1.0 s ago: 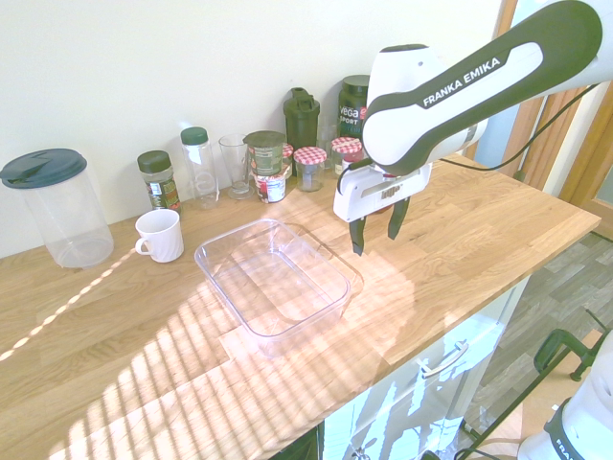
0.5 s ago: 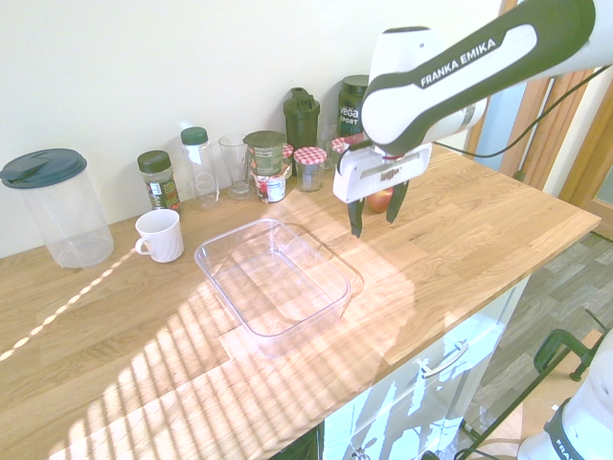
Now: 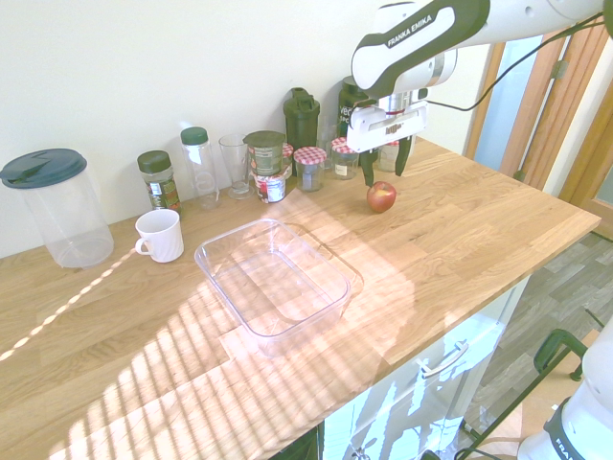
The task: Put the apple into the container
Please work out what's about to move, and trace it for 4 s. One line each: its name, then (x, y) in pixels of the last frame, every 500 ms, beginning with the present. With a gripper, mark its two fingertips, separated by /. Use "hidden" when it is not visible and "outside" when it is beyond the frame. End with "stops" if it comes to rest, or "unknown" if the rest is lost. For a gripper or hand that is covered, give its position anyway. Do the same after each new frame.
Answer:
red apple: (381, 197) (381, 197) (381, 197) (378, 191) (356, 170) (312, 224) (281, 269) (277, 283) (268, 280)
robot gripper: (370, 185)/(398, 174) (371, 196)/(398, 185) (371, 206)/(397, 196) (367, 201)/(390, 190) (346, 181)/(370, 169) (302, 240)/(326, 220) (269, 289)/(295, 262) (265, 300)/(291, 274) (253, 279)/(285, 253)

